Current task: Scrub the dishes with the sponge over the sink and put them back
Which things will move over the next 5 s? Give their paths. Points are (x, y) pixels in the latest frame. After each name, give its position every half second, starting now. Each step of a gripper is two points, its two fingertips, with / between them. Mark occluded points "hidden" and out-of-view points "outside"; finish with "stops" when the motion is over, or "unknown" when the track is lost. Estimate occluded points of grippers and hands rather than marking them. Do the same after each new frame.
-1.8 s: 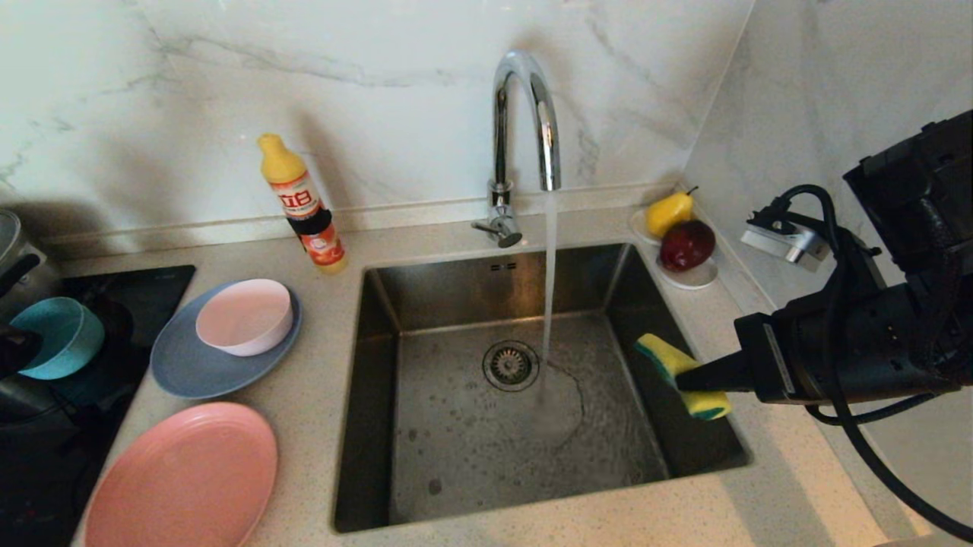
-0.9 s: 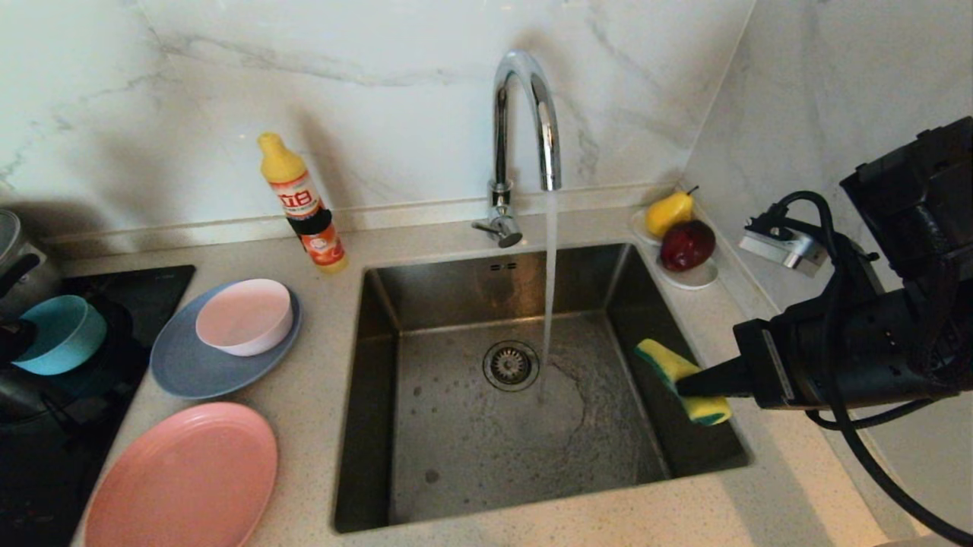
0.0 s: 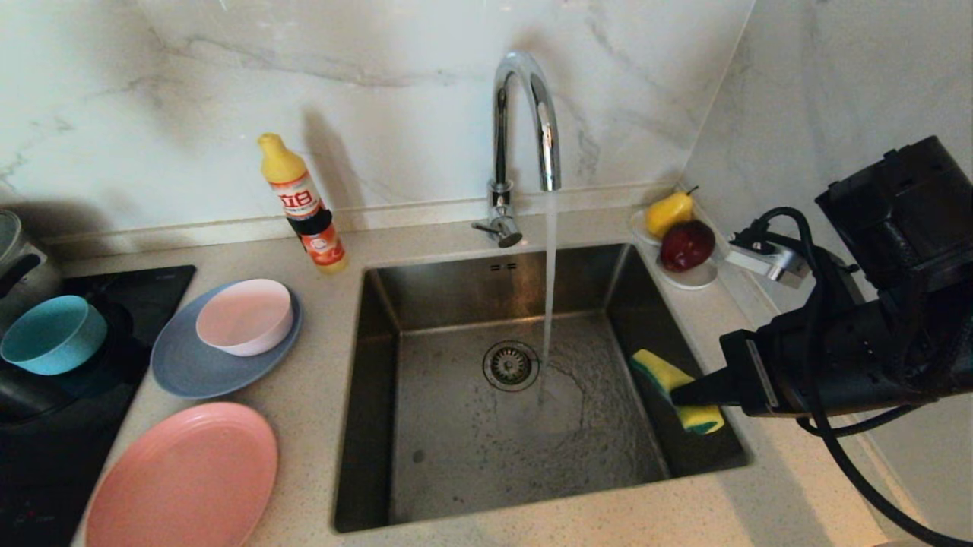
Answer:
pink bowl: (245, 318) (245, 318) (245, 318) (245, 318) (245, 318) (245, 318) (229, 332) (213, 330) (207, 306) (215, 267) (325, 303)
yellow and green sponge: (678, 392) (689, 389) (689, 389) (688, 389) (687, 389) (694, 385) (696, 384) (695, 384) (696, 388) (701, 394) (706, 397)
robot's left gripper: outside (47, 352)/(49, 352) (111, 347)/(163, 336) (160, 358)/(225, 341) (173, 361)/(242, 342) (177, 362)/(241, 344) (193, 359)/(202, 357) (177, 353)/(178, 353) (159, 312)/(160, 312) (144, 273)/(145, 272) (288, 307)/(289, 307)
robot's right gripper: (682, 395)/(683, 396) (692, 394)/(693, 394) (692, 392)/(694, 393) (693, 392)/(694, 392) (691, 393)/(692, 393) (699, 388)/(700, 389) (699, 387)/(700, 387) (699, 389)/(700, 389) (698, 388)/(699, 389) (703, 401)/(705, 401) (708, 403)/(710, 403)

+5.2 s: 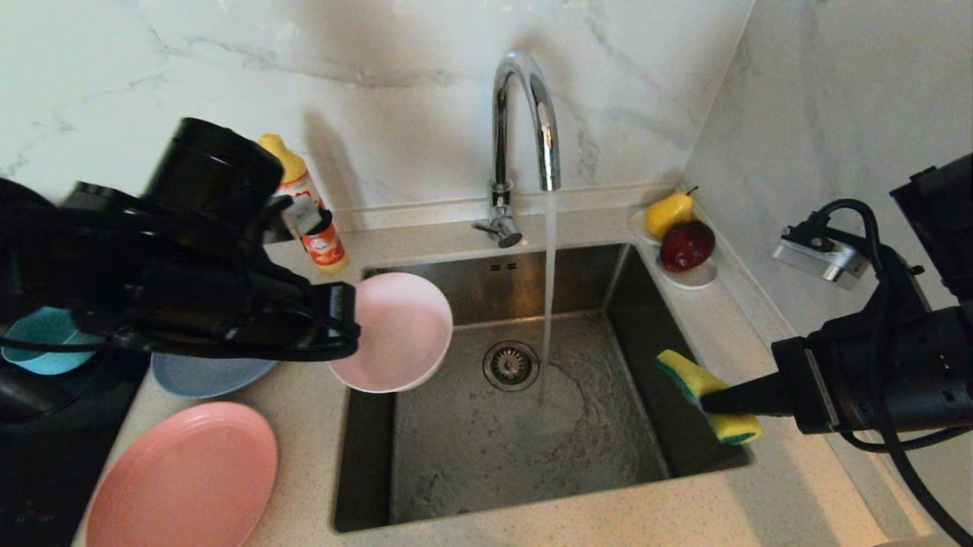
pink bowl: (389, 333) (488, 340) (526, 327) (536, 323) (540, 324) (541, 320) (522, 321) (477, 289) (440, 211) (404, 119) (362, 53)
yellow and green sponge: (708, 397) (718, 402) (719, 403) (719, 404) (722, 404) (721, 403) (720, 401) (718, 402) (712, 413) stops
robot's left gripper: (350, 333)/(351, 333) (456, 342)/(457, 342) (486, 333)/(486, 333) (499, 330)/(500, 330) (500, 333)/(501, 333) (502, 328)/(503, 328) (489, 341)/(490, 340) (435, 298)/(436, 298) (396, 208)/(397, 208) (363, 128)/(364, 128) (312, 43)/(313, 43)
robot's right gripper: (711, 402)/(713, 402) (722, 405)/(723, 405) (723, 409)/(724, 409) (723, 409)/(724, 409) (725, 408)/(726, 409) (725, 409)/(726, 409) (724, 407)/(725, 407) (723, 405)/(724, 405) (717, 418)/(718, 418) stops

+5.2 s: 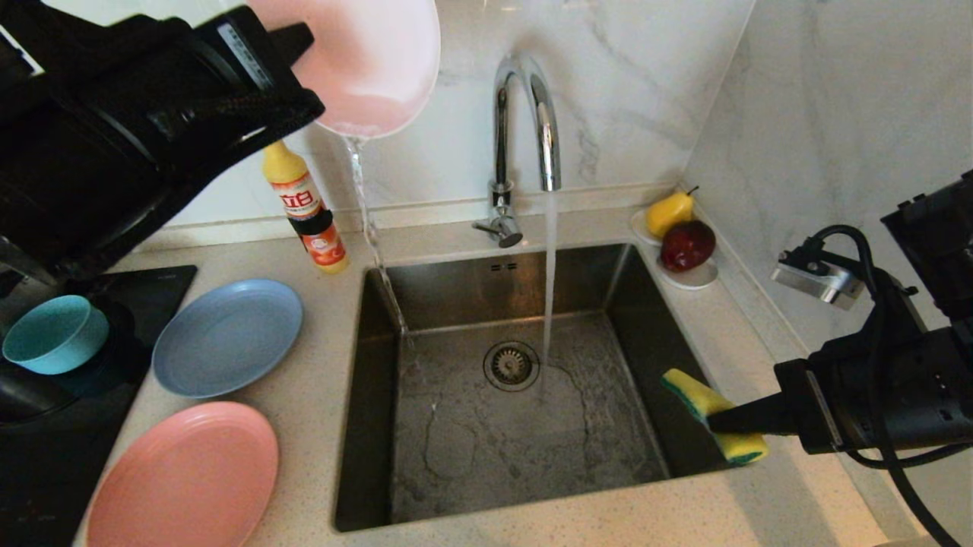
pink bowl: (344, 36) (411, 262) (468, 352) (509, 367) (525, 341) (522, 333) (517, 330) (517, 330) (512, 340) (513, 336) (503, 316)
yellow and green sponge: (715, 416) (722, 411) (687, 411) (636, 420) (581, 430) (553, 407) (554, 354) (552, 320) (540, 316) (528, 328) (518, 343)
robot's left gripper: (305, 47)/(306, 47) (376, 252)/(376, 252) (421, 355)/(422, 355) (471, 353)/(472, 353) (474, 328)/(475, 328) (477, 324)/(478, 324) (465, 322)/(466, 322) (465, 321)/(467, 321) (463, 328)/(464, 328) (461, 322)/(462, 322) (455, 304)/(456, 304)
robot's right gripper: (718, 421)/(719, 421) (724, 415)/(726, 415) (694, 408)/(695, 408) (642, 423)/(643, 423) (579, 435)/(580, 435) (548, 413)/(549, 413) (564, 348)/(565, 348) (558, 320)/(559, 321) (545, 311)/(547, 312) (524, 332)/(525, 332) (519, 344)/(520, 344)

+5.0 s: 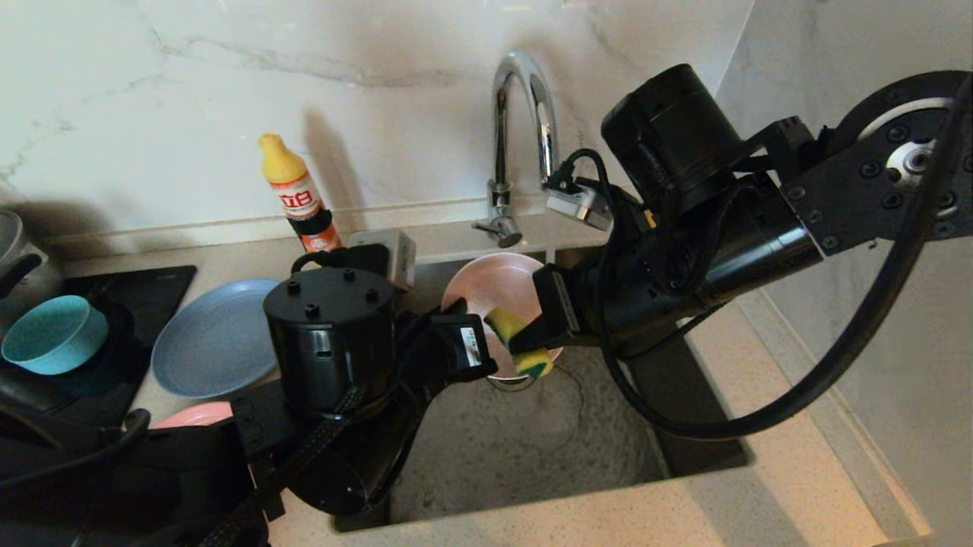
pink bowl: (503, 316) (501, 319) (499, 321) (499, 322) (497, 325) (496, 322) (496, 320) (496, 318) (496, 319) (494, 312) (483, 309)
yellow and green sponge: (518, 343) (532, 329) (542, 315) (536, 303) (512, 328) (515, 324) (527, 304) (540, 285) (567, 305) (588, 325) (619, 326)
robot's left gripper: (455, 304)/(456, 304) (451, 308)/(453, 308) (450, 309)/(451, 309) (449, 310)/(450, 310) (447, 313)/(448, 313) (445, 312)/(446, 312) (444, 315)/(445, 315) (444, 314)/(445, 314) (445, 305)/(446, 305) (446, 301)/(447, 301) (434, 306)/(434, 306)
robot's right gripper: (519, 344)/(520, 344) (538, 339)/(539, 339) (555, 309)/(556, 309) (543, 300)/(545, 301) (518, 327)/(519, 327) (527, 318)/(528, 318) (548, 294)/(549, 294) (564, 276)/(565, 276) (582, 304)/(584, 304) (600, 326)/(601, 327) (627, 326)/(628, 326)

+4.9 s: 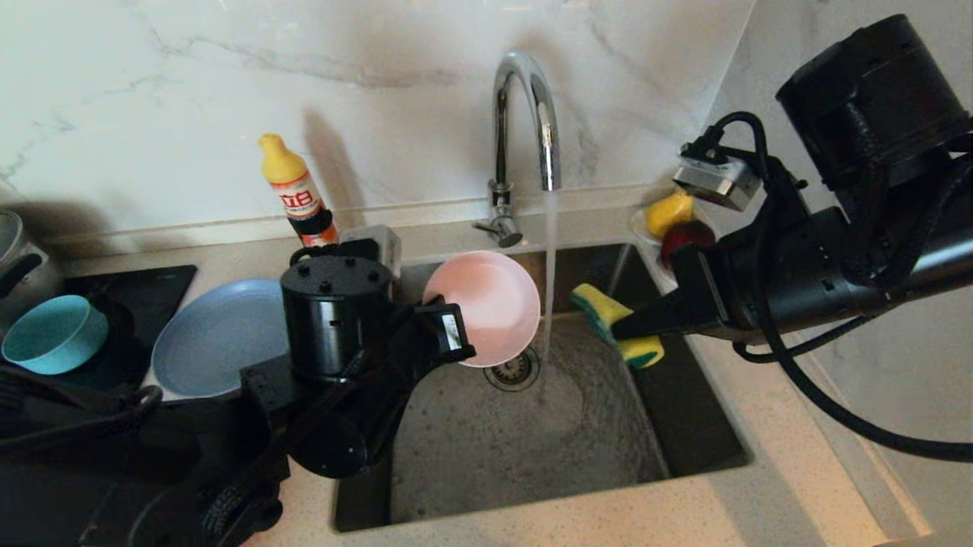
pink bowl: (480, 308) (502, 310) (523, 312) (538, 313) (532, 314) (535, 324) (513, 331) (463, 311) (425, 217) (406, 174) (391, 156)
yellow and green sponge: (617, 325) (633, 328) (649, 332) (661, 336) (660, 344) (659, 348) (656, 349) (664, 365) (669, 381) stops
robot's left gripper: (434, 301)/(435, 301) (460, 333)/(461, 333) (493, 330)/(494, 330) (497, 327)/(498, 327) (492, 329)/(493, 328) (497, 338)/(498, 337) (481, 347)/(481, 346) (418, 315)/(419, 314) (376, 214)/(377, 214) (369, 147)/(370, 147) (332, 78)/(333, 78)
robot's right gripper: (622, 329)/(623, 329) (653, 332)/(655, 332) (667, 336)/(669, 336) (666, 340)/(667, 340) (664, 347)/(665, 348) (665, 351)/(666, 352) (662, 346)/(663, 347) (667, 370)/(668, 370) (672, 383)/(674, 383) (673, 385)/(674, 385) (673, 392)/(675, 392)

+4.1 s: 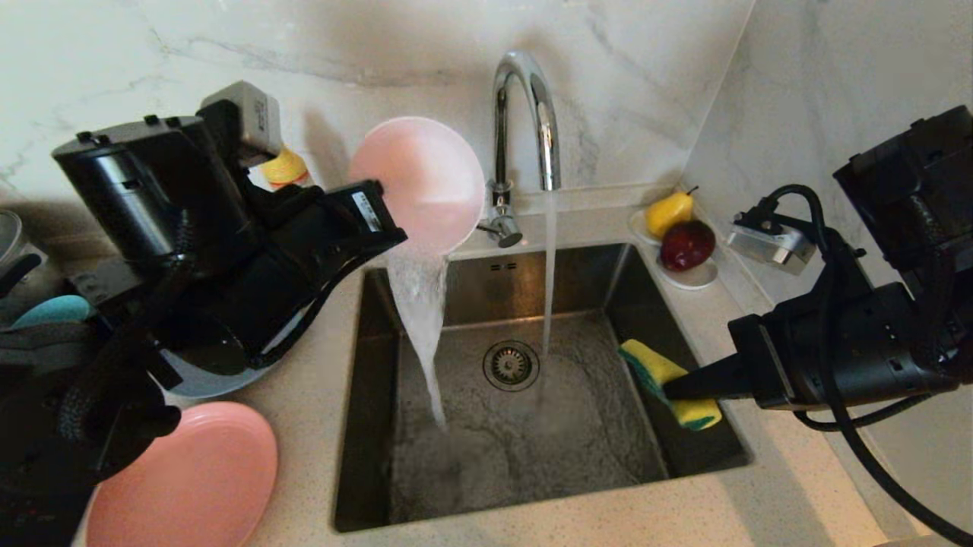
pink bowl: (417, 187) (402, 169) (388, 152) (365, 142) (225, 239) (90, 307) (0, 360) (0, 432) (2, 460) stops
robot's left gripper: (372, 190)/(373, 190) (357, 114)/(358, 114) (325, 71)/(326, 70) (330, 141)/(331, 141) (204, 267)/(205, 267) (3, 326)/(5, 325) outside outside outside outside outside

